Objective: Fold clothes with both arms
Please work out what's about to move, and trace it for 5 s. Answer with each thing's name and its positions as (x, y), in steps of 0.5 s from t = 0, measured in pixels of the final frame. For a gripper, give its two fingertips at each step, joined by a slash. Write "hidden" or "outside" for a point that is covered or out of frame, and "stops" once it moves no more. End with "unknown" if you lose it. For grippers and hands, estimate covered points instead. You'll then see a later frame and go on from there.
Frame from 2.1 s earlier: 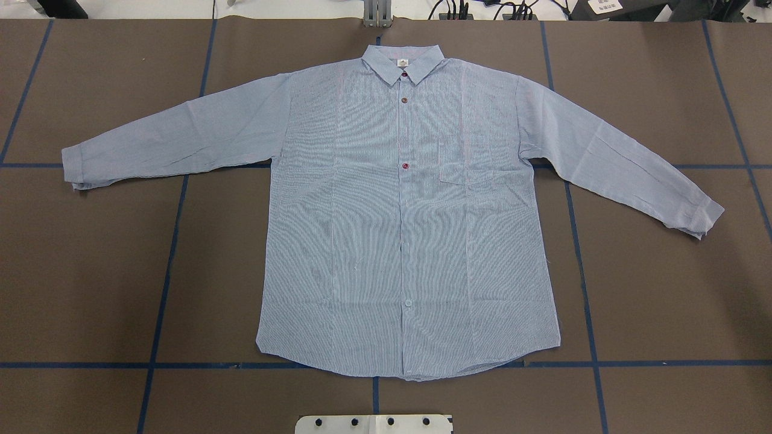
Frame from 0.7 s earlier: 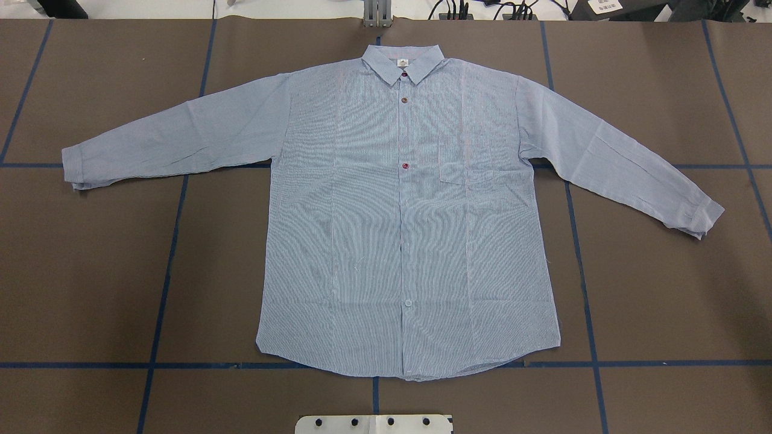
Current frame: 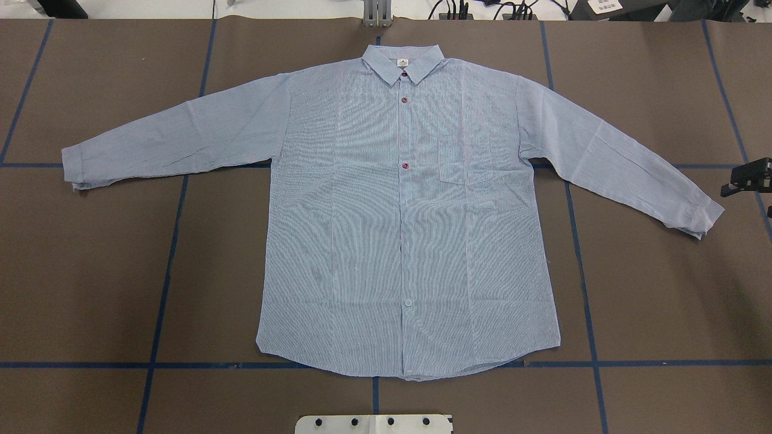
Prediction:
light blue striped shirt: (401, 209) (401, 209) (401, 209) (401, 209) (401, 209) (399, 209) (397, 209) (391, 210) (385, 211) stops
robot's right gripper: (710, 197)/(749, 217) (689, 205)/(721, 225) (690, 214)/(723, 234) (688, 222)/(716, 240) (690, 228)/(708, 240) (696, 231)/(696, 232) (650, 188)/(650, 188) (545, 121)/(546, 121) (464, 93)/(465, 94) (399, 101)/(399, 102) (363, 107)/(364, 107)

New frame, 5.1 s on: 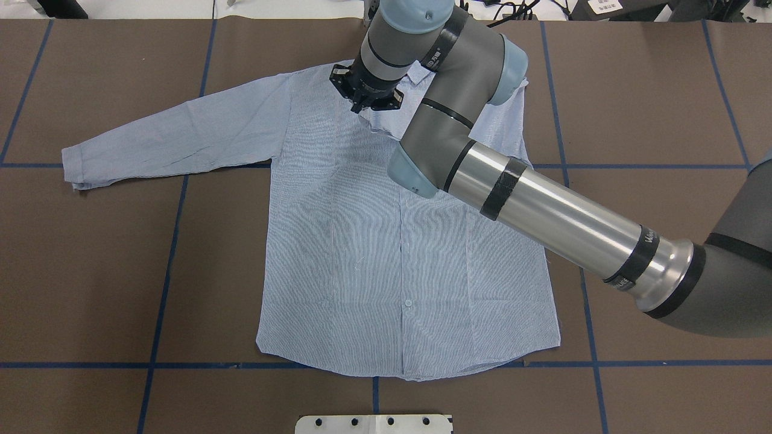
robot's left gripper: outside outside outside outside outside/(16, 174) (35, 183)/(68, 178) (54, 186)/(82, 182) (73, 187)/(92, 184) (81, 184)/(93, 182) (102, 164)/(104, 164) (168, 98)/(169, 98)
robot's right gripper: (356, 109)/(357, 109) (342, 114)/(343, 114) (323, 105)/(345, 113) (314, 82)/(357, 104) (399, 72)/(438, 97) (477, 70)/(515, 93) (507, 68)/(546, 91) (523, 71)/(561, 94) (533, 74)/(571, 97) (544, 76)/(584, 97) (605, 90)/(648, 102)

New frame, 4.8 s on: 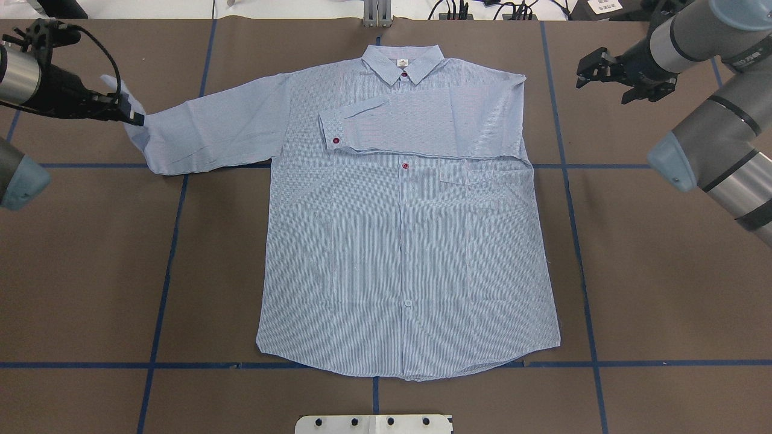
light blue striped shirt: (386, 212) (392, 215) (398, 217) (404, 219) stops
robot's left gripper: (143, 120)/(145, 120) (240, 89)/(242, 88) (344, 105)/(346, 105) (402, 112)/(404, 112) (430, 119)/(432, 119) (434, 127)/(454, 125) (429, 122)/(477, 116) (349, 116)/(398, 118) (257, 134)/(302, 142) (207, 161)/(250, 166) (195, 167)/(239, 172)
robot's right gripper: (581, 85)/(622, 100) (651, 101)/(694, 112) (699, 106)/(744, 118) (708, 110)/(752, 122) (708, 110)/(752, 121) (707, 109)/(751, 121) (705, 106)/(749, 118) (694, 123)/(735, 148) (645, 162)/(681, 197) (585, 237)/(619, 274) (555, 292)/(588, 328)

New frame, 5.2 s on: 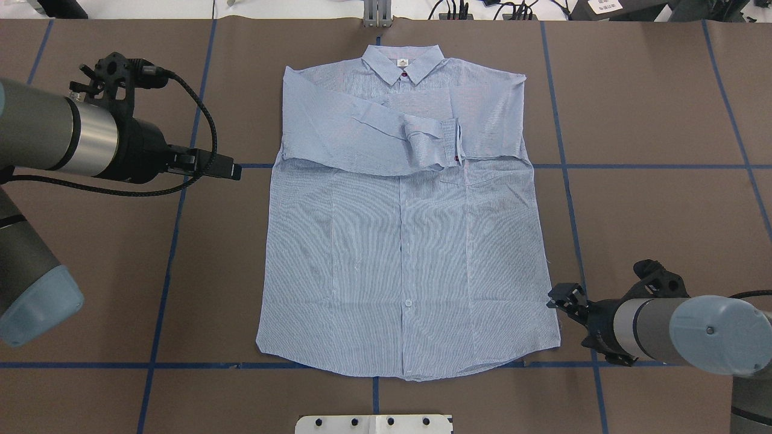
robot's left gripper: (194, 167)/(238, 173) (190, 169)/(235, 175) (191, 170)/(236, 175) (191, 170)/(236, 174) (191, 170)/(235, 174) (188, 171)/(233, 175) (189, 181)/(234, 179) (213, 257)/(259, 244) (238, 332)/(282, 317) (238, 340)/(277, 326) (240, 341)/(274, 329)
robot's right gripper: (551, 303)/(583, 339) (546, 313)/(577, 346) (537, 318)/(565, 347) (540, 325)/(563, 349) (543, 328)/(565, 350) (551, 338)/(557, 344) (553, 343)/(553, 343) (552, 347)/(552, 347) stops

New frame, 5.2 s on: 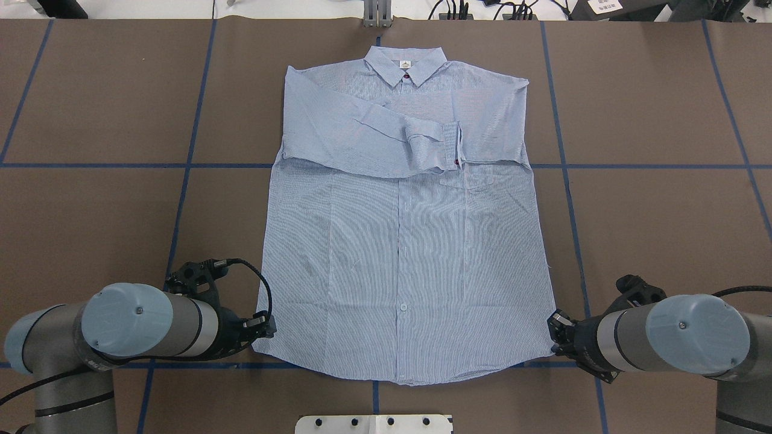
light blue striped shirt: (405, 224) (405, 224) (405, 224) (405, 225) (405, 231) (401, 251) (402, 239) (402, 189) (400, 169) (400, 156) (400, 152)
robot's left gripper: (241, 341)/(272, 330) (245, 341)/(269, 333) (249, 340)/(267, 334) (258, 336)/(258, 336) (250, 339)/(250, 339) (244, 355)/(245, 355) (253, 329)/(253, 328) (263, 208)/(263, 208) (249, 126)/(250, 126) (262, 94)/(262, 93) (274, 84)/(274, 84)
robot's right gripper: (556, 348)/(556, 349) (556, 348)/(556, 348) (556, 347)/(557, 347) (557, 346)/(557, 347) (561, 352)/(561, 353) (561, 373)/(561, 373) (569, 335)/(570, 335) (542, 217)/(543, 217) (557, 128)/(557, 129) (544, 93)/(544, 94) (532, 85)/(532, 86)

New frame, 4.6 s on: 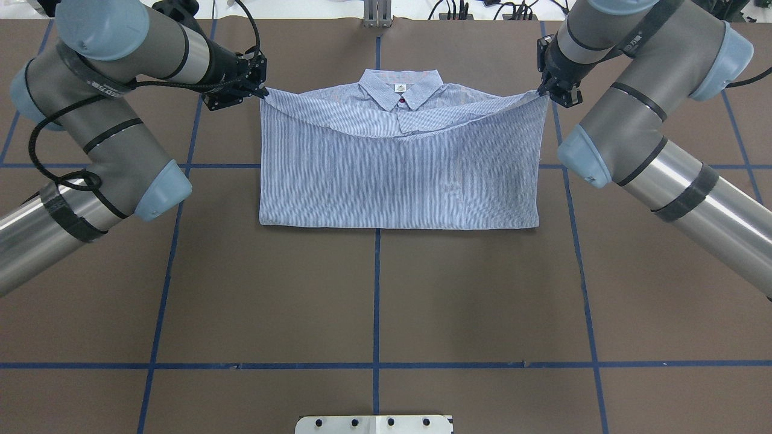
light blue striped shirt: (401, 156) (400, 152) (399, 151) (398, 152) (398, 152) (398, 152) (398, 152) (398, 152) (399, 157) (425, 208) (463, 293)
robot's left gripper: (263, 92)/(264, 92) (275, 83)/(275, 83) (276, 83)/(277, 83) (267, 82)/(278, 75) (252, 76)/(286, 54) (246, 78)/(280, 55) (245, 77)/(280, 54) (246, 76)/(281, 53) (248, 74)/(282, 52) (254, 70)/(289, 47) (277, 82)/(314, 58)
robot's right gripper: (542, 92)/(542, 93) (531, 85)/(531, 86) (524, 94)/(525, 95) (514, 84)/(524, 98) (517, 92)/(539, 126) (516, 158)/(540, 194) (513, 183)/(536, 219) (520, 196)/(533, 216) (530, 214)/(530, 215) (529, 307)/(530, 308) (535, 433)/outside

